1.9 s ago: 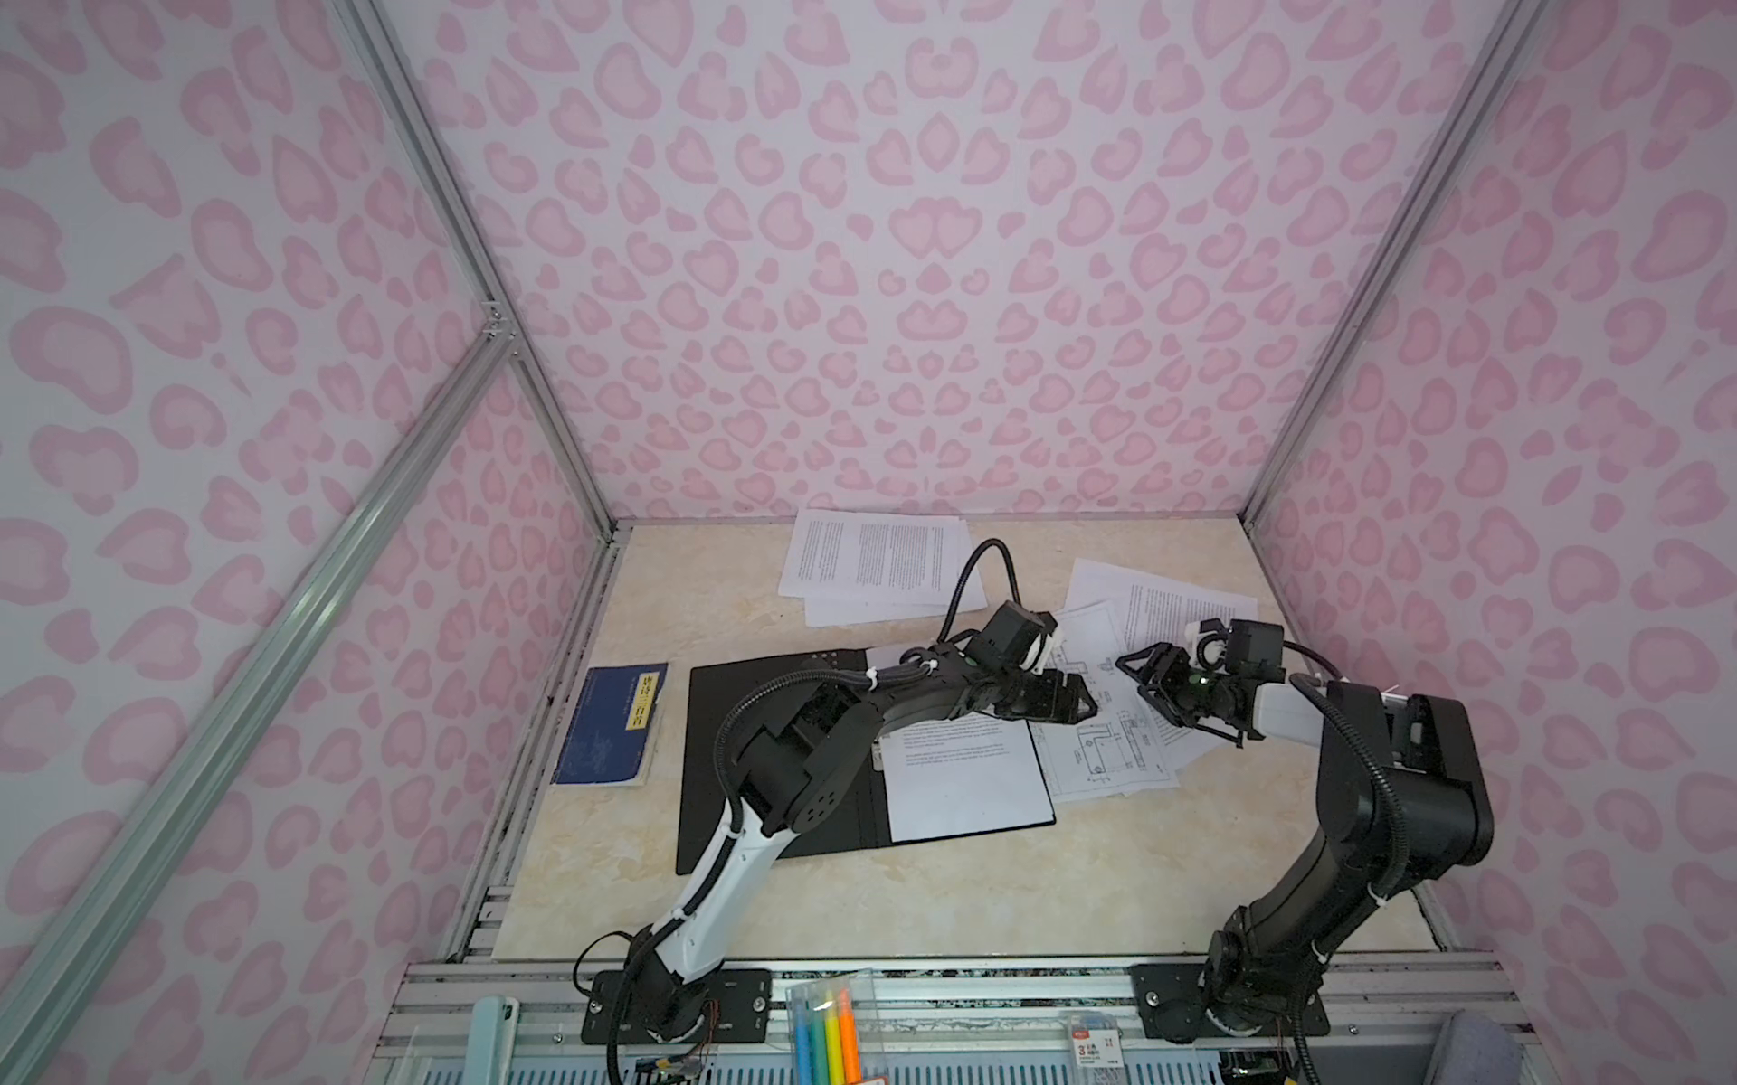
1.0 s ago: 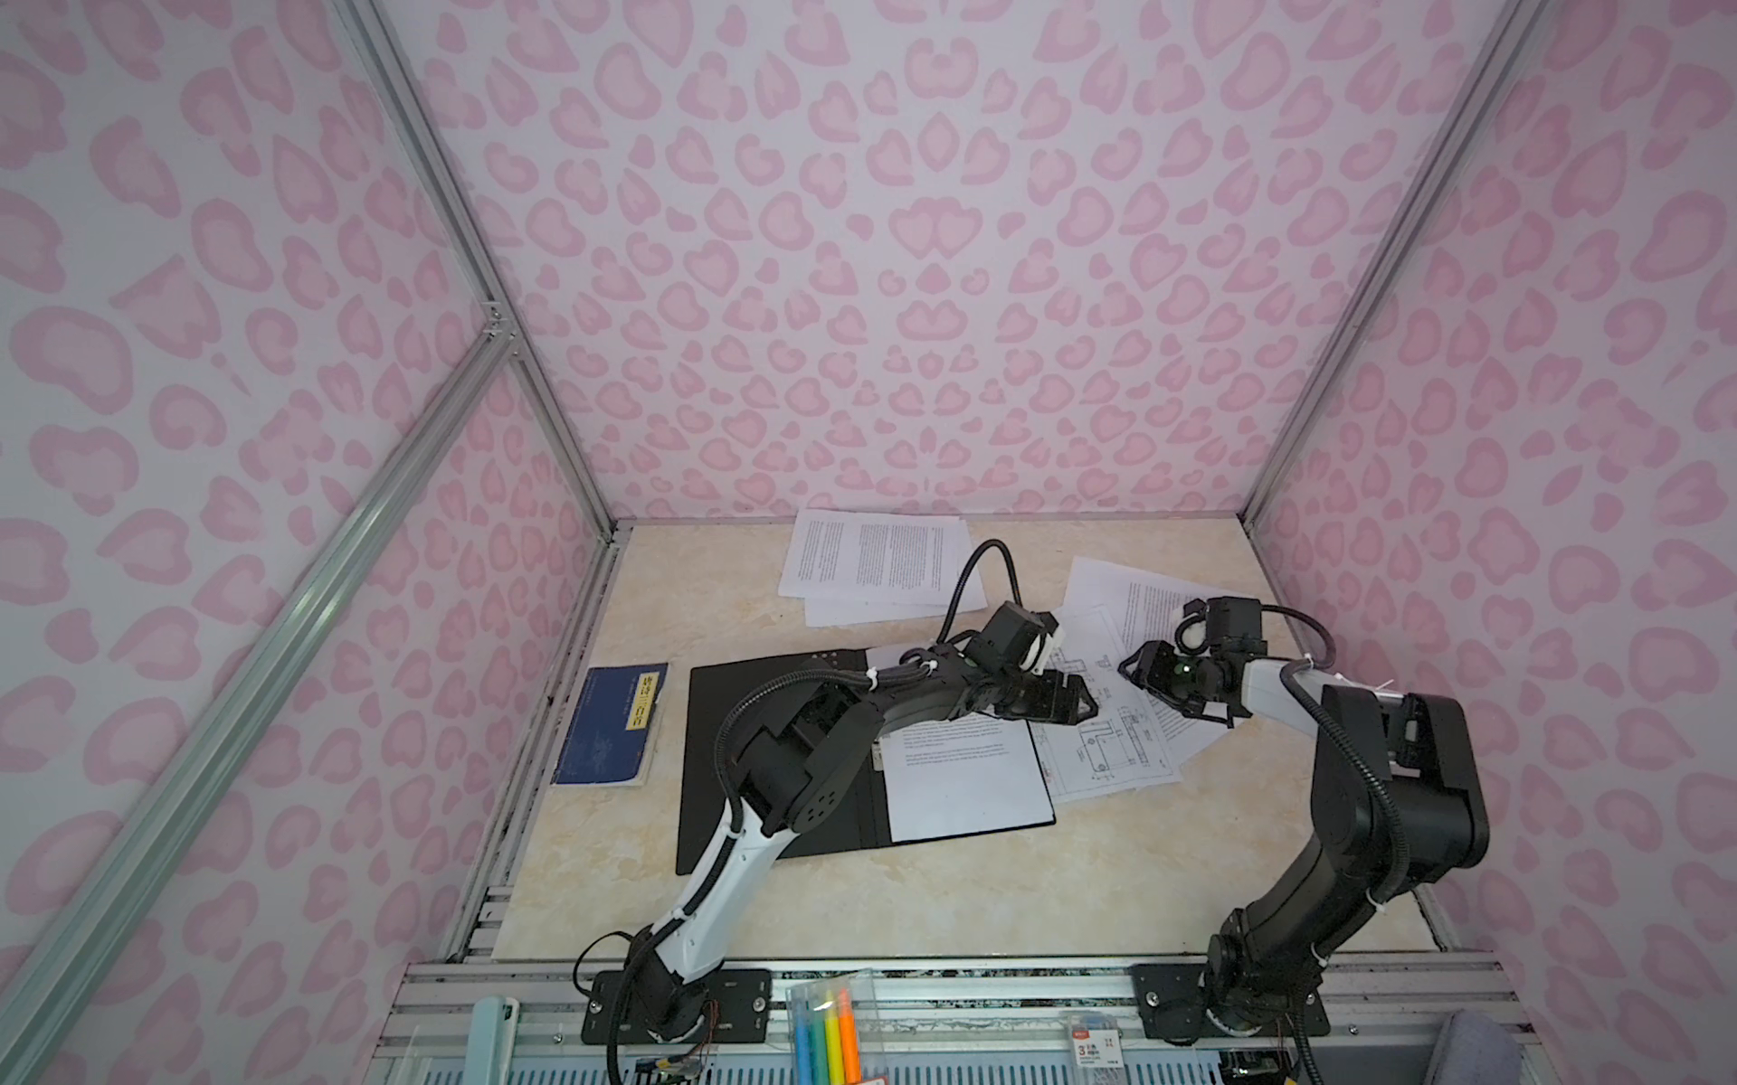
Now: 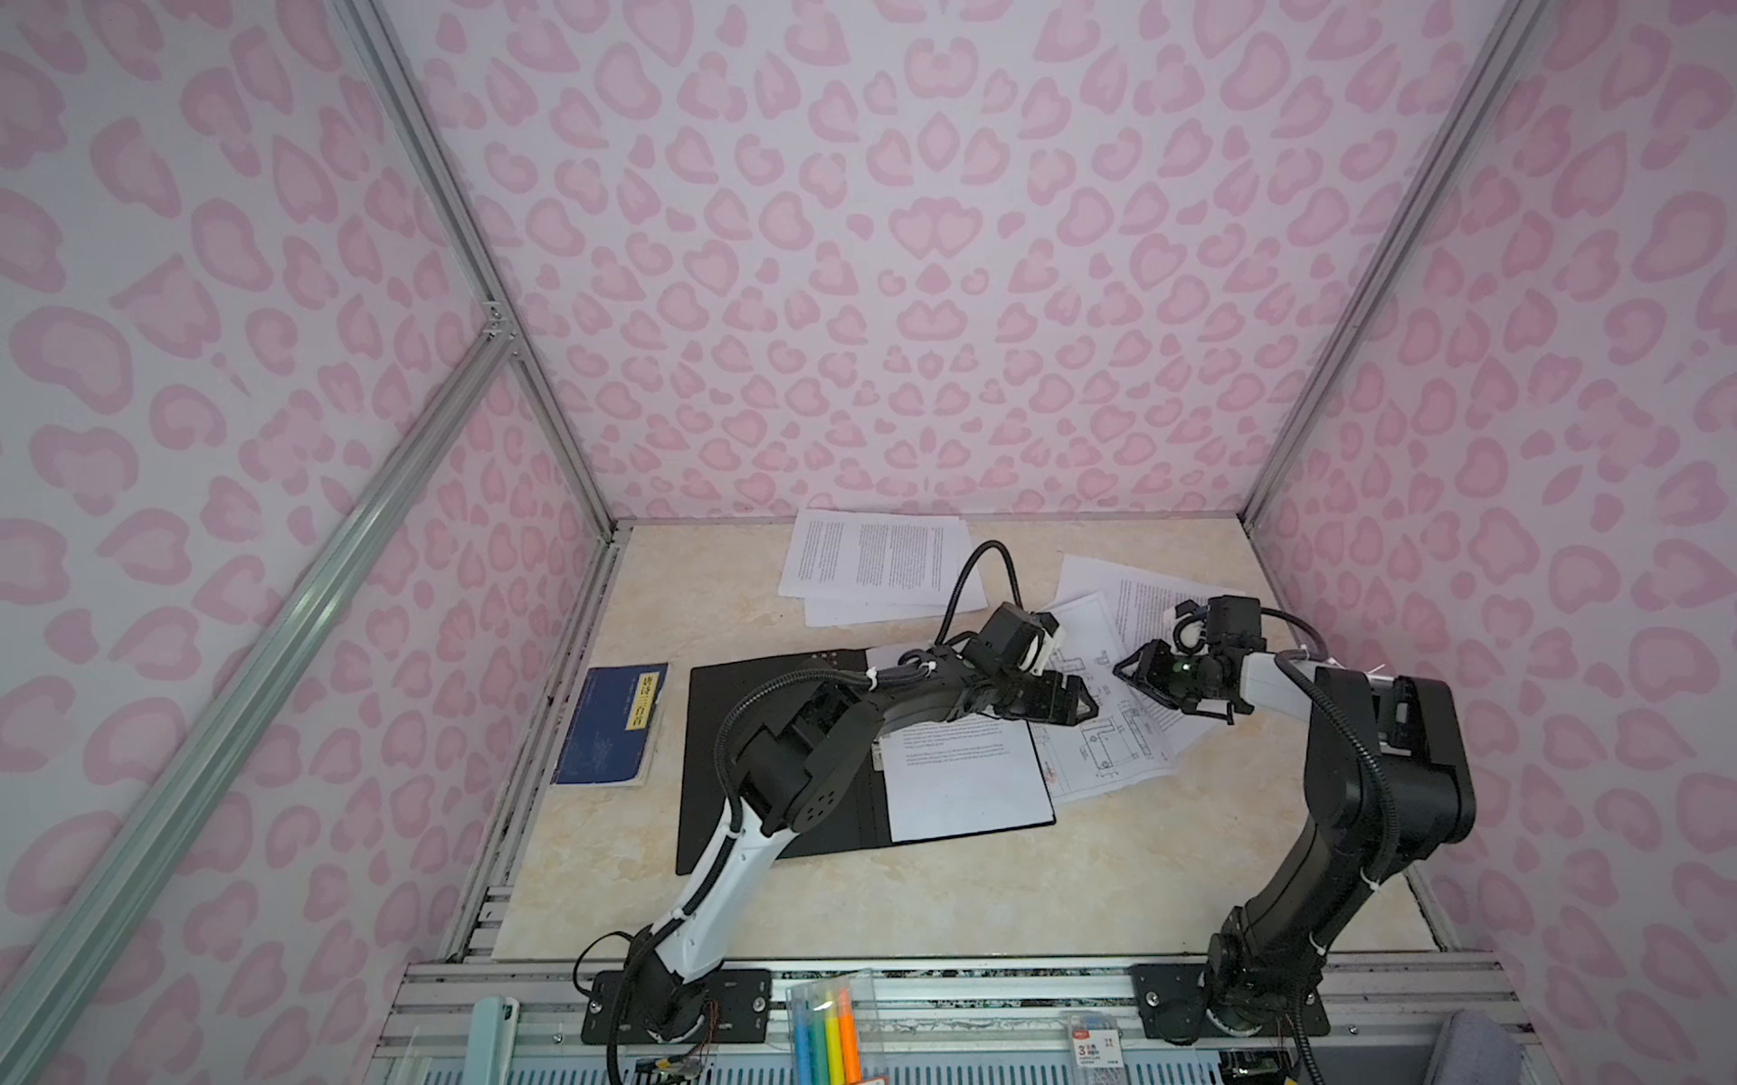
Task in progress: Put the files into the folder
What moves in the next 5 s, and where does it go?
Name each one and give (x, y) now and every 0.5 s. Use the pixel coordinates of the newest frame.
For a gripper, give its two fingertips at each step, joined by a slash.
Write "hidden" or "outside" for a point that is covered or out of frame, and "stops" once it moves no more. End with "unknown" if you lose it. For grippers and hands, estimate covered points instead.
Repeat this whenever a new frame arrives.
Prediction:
technical drawing sheet: (1094, 692) (1101, 707) (1108, 722) (1116, 738) (1114, 736) (1113, 735) (1115, 737) (1116, 732) (1111, 704) (1082, 652) (1038, 611)
robot's left gripper: (1052, 711)/(1097, 715) (1054, 712)/(1098, 719) (1059, 718)/(1102, 730) (1060, 720)/(1103, 733) (1060, 720)/(1102, 733) (1061, 719)/(1103, 732) (1068, 704)/(1116, 721) (1081, 635)/(1122, 683) (1042, 626)/(1086, 678) (949, 674)/(998, 720) (804, 696)/(874, 710)
robot's right gripper: (1114, 670)/(1129, 680) (1122, 683)/(1138, 703) (1129, 715)/(1148, 744) (1118, 738)/(1136, 772) (1135, 719)/(1154, 747) (1136, 735)/(1143, 745) (1139, 745)/(1140, 746) (1141, 737)/(1141, 738) (1152, 700)/(1153, 702) (1149, 622)/(1150, 622) (1005, 594)/(1007, 594)

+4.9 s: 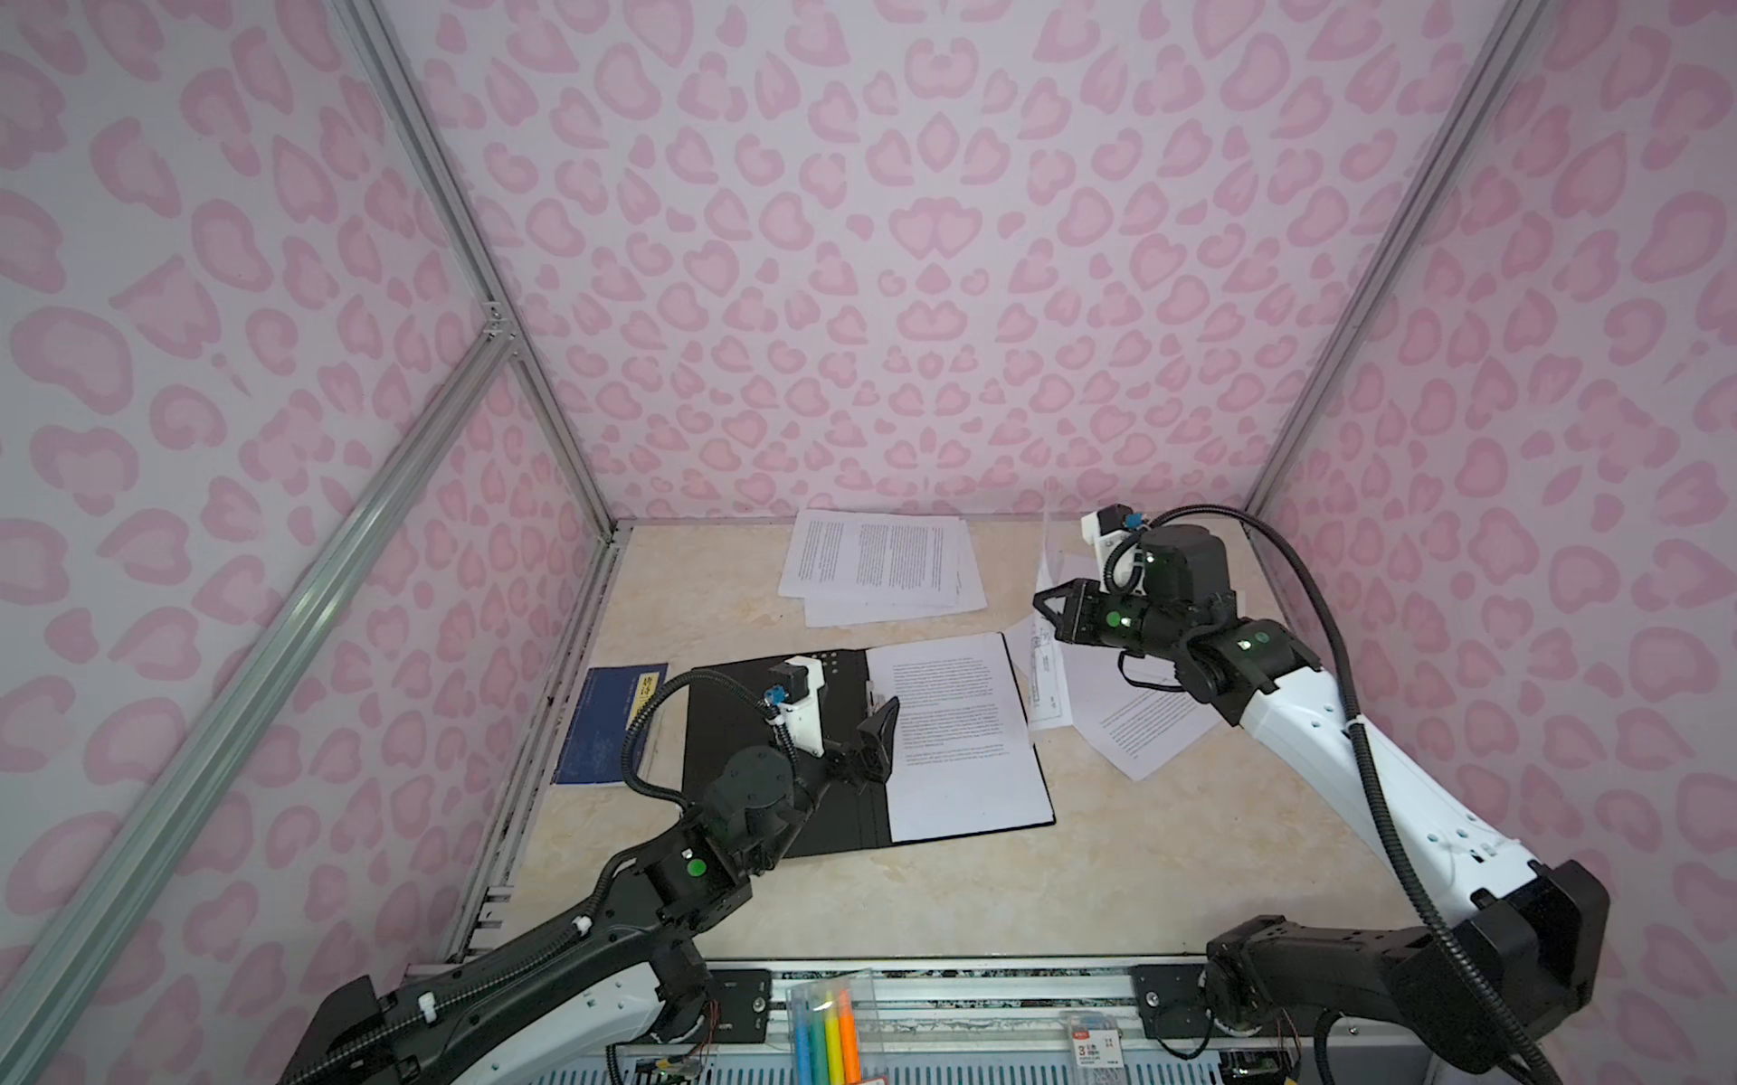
technical drawing sheet: (1053, 608) (979, 623) (967, 679) (960, 728) stops
robot's left gripper: (827, 683)/(896, 699) (759, 713)/(835, 730) (792, 750)/(858, 787) stops
robot's right gripper: (1034, 598)/(1036, 598) (1016, 600)/(1017, 600) (1021, 685)/(1022, 685) (1010, 702)/(1010, 702) (1006, 714)/(1007, 714) (1001, 716)/(1002, 716) (998, 716)/(999, 716) (995, 717)/(1000, 717) (997, 710)/(1023, 710) (1103, 691)/(1135, 706) (1116, 715)/(1146, 735)

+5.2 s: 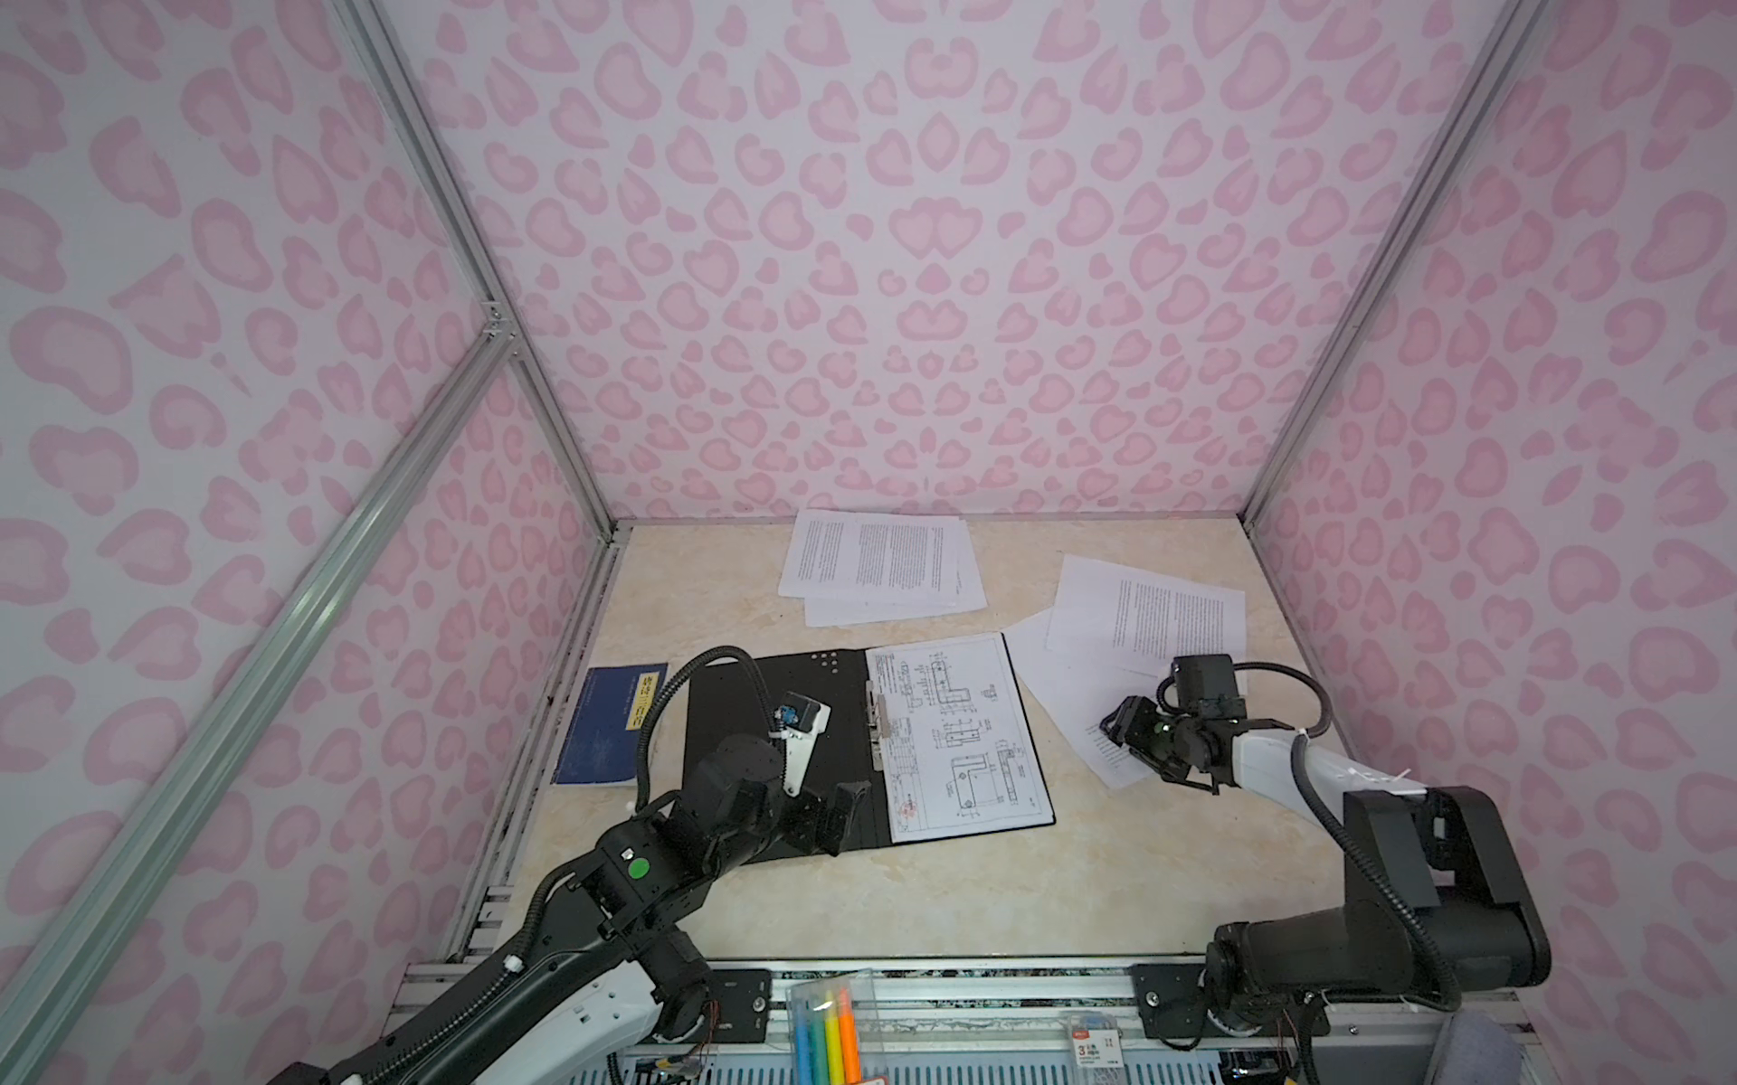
sheet full of printed text: (1151, 624) (1151, 624) (1151, 624) (1159, 629) (1159, 629) (1161, 629) (1171, 629) (1177, 624) (1184, 622) stops
robot's left gripper: (801, 753)/(867, 785) (911, 723)/(974, 744) (1058, 686)/(1111, 697) (1069, 702)/(1118, 712) (1073, 720)/(1120, 733) stops
robot's right gripper: (1102, 725)/(1131, 746) (1128, 682)/(1162, 708) (1157, 696)/(1187, 724) (1158, 713)/(1189, 744) (1158, 682)/(1188, 711) (1139, 669)/(1167, 696) (1122, 680)/(1147, 711) (1110, 663)/(1132, 694) (1123, 687)/(1153, 717) (1113, 650)/(1137, 676) (1112, 628)/(1135, 650)

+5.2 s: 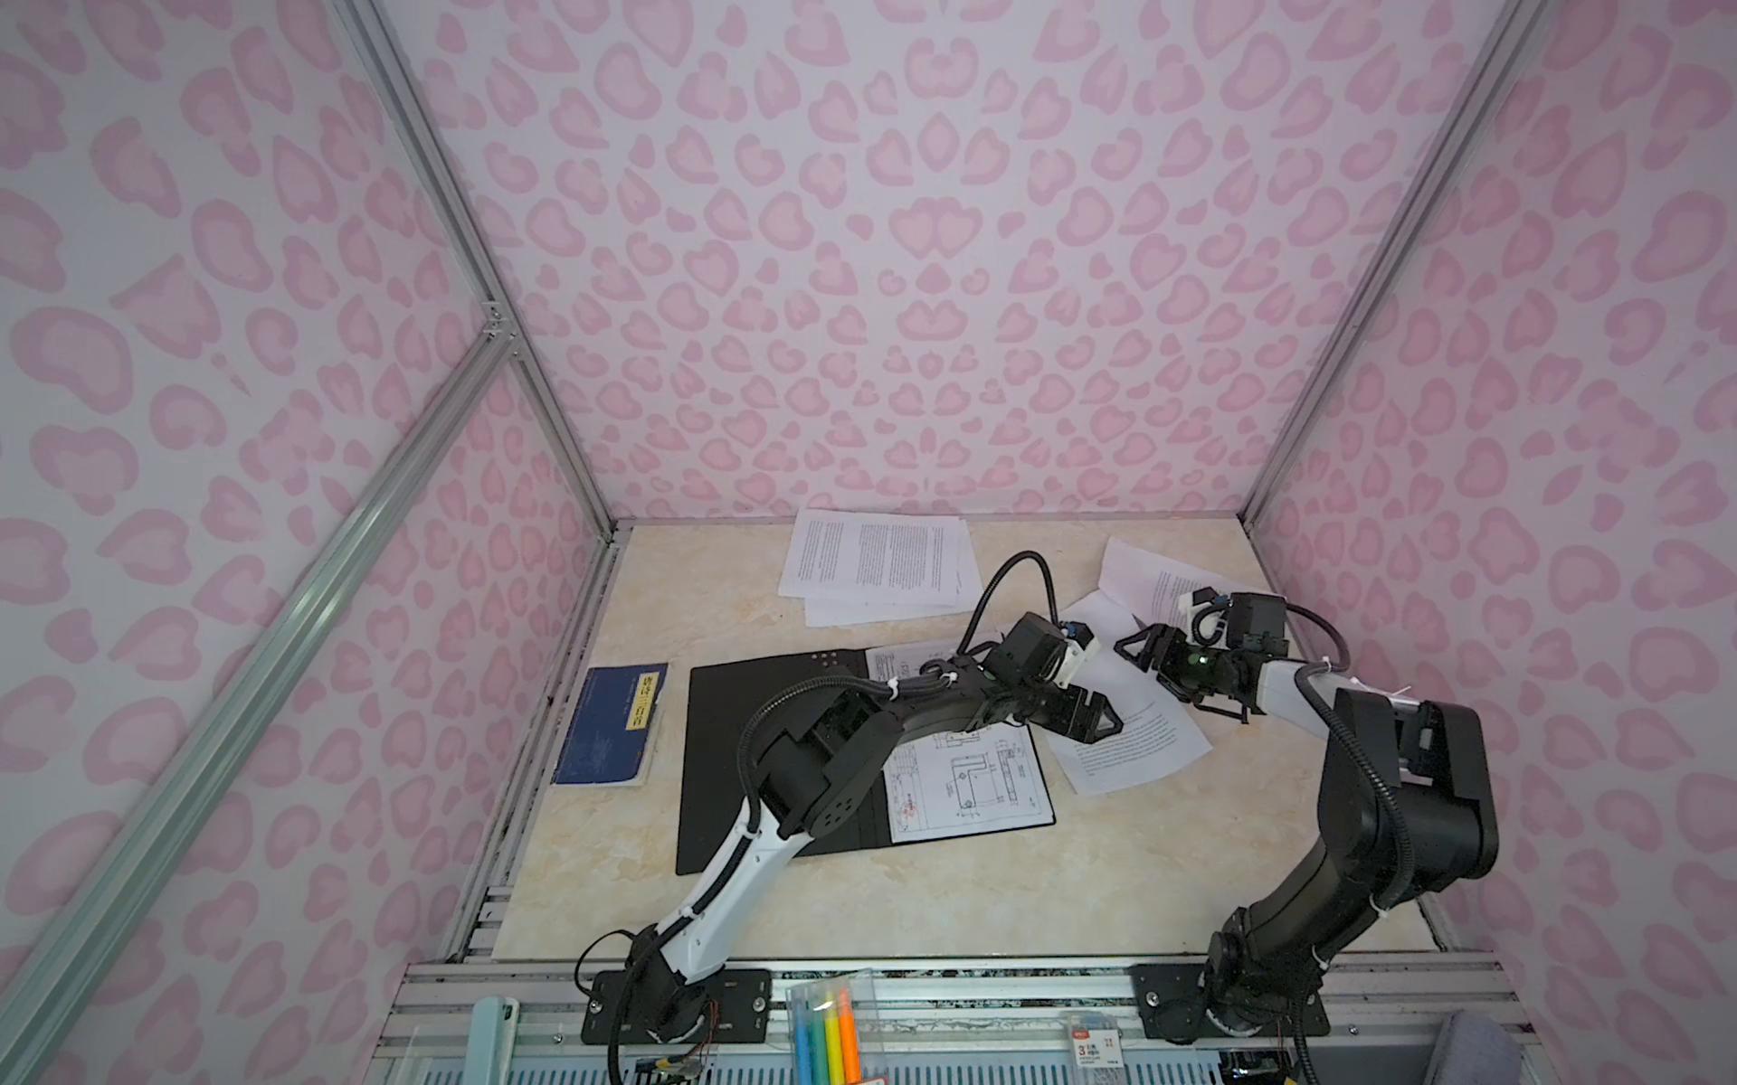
mostly blank sheet with one paragraph: (1110, 692) (1099, 692) (1092, 685) (1116, 667) (1140, 662) (1086, 633) (1023, 627) (974, 673) (966, 722) (959, 729) (952, 736)
robot's left gripper: (1077, 714)/(1119, 728) (1071, 713)/(1113, 726) (1066, 712)/(1110, 724) (1069, 692)/(1113, 708) (1088, 641)/(1125, 694) (1041, 656)/(1084, 719) (896, 689)/(958, 729) (757, 719)/(830, 725) (777, 751)/(847, 775) (775, 756)/(844, 785) (762, 762)/(832, 792)
robot's right gripper: (1116, 646)/(1139, 665) (1106, 657)/(1117, 662) (1096, 653)/(1097, 653) (1118, 637)/(1119, 637) (1170, 640)/(1171, 641) (1139, 622)/(1140, 622) (1018, 588)/(1019, 588) (1018, 655)/(1019, 655) (998, 688)/(999, 688) (994, 698)/(995, 698) (990, 708)/(991, 708)

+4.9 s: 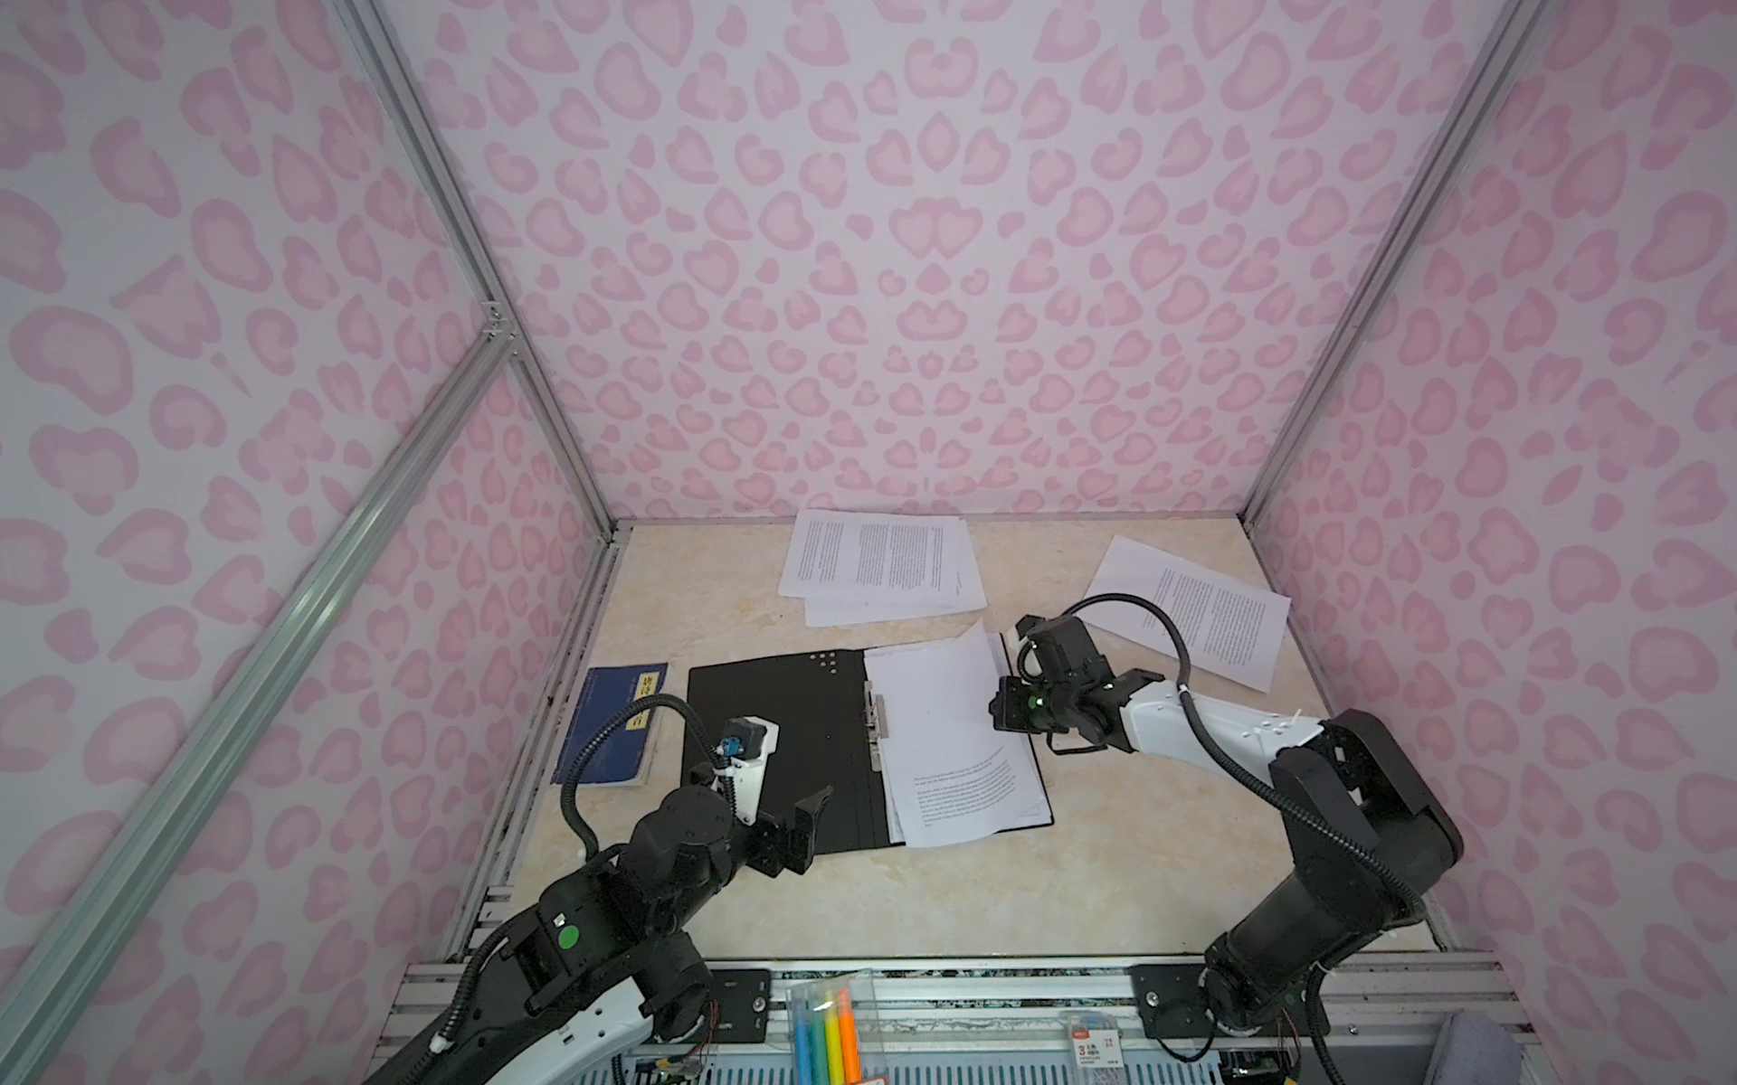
robot's right gripper: (990, 708)/(991, 708) (988, 712)/(989, 712) (988, 710)/(989, 711) (987, 716)/(988, 716) (986, 711)/(987, 712) (989, 711)/(990, 711) (988, 712)/(989, 712) (976, 710)/(1002, 717) (1031, 673)/(1082, 693) (1103, 598)/(1144, 623) (1085, 619)/(1122, 641)

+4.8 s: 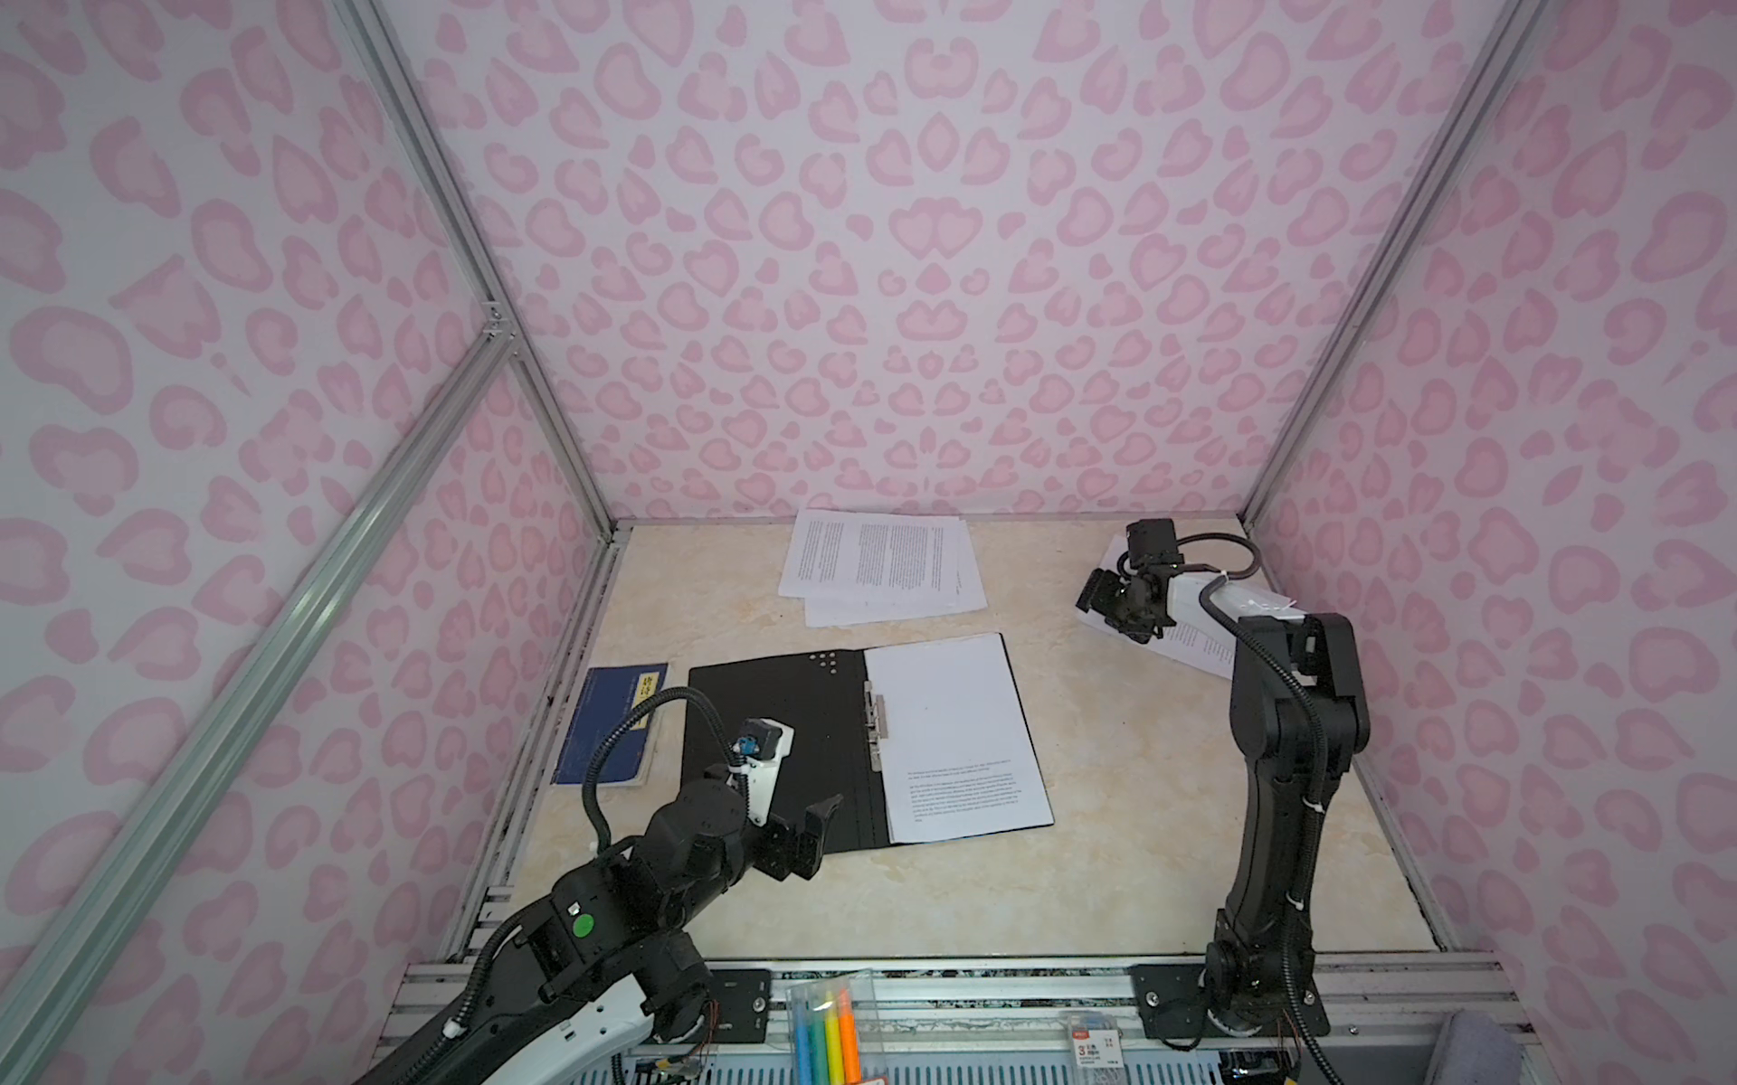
sheet full of printed text: (1186, 613) (1162, 667) (1160, 697) (1158, 720) (1156, 724) (1153, 723) (1144, 708) (1143, 702) (1150, 708) (1157, 712) (1164, 713)
robot's left gripper: (771, 767)/(839, 798) (771, 766)/(839, 799) (775, 767)/(842, 801) (836, 761)/(899, 789) (1051, 740)/(1098, 759) (1110, 749)/(1147, 763) (1097, 742)/(1129, 754) (1096, 741)/(1127, 753) (1097, 741)/(1128, 753) (1088, 727)/(1125, 747) (1099, 688)/(1139, 736)
robot's right gripper: (1082, 601)/(1120, 622) (1128, 699)/(1165, 730) (1092, 690)/(1131, 716) (1102, 712)/(1142, 742) (1187, 657)/(1224, 696) (1214, 662)/(1248, 703) (1198, 647)/(1225, 687) (1187, 675)/(1203, 721) (1194, 696)/(1207, 723) (1206, 722)/(1207, 723) (1215, 717)/(1215, 718)

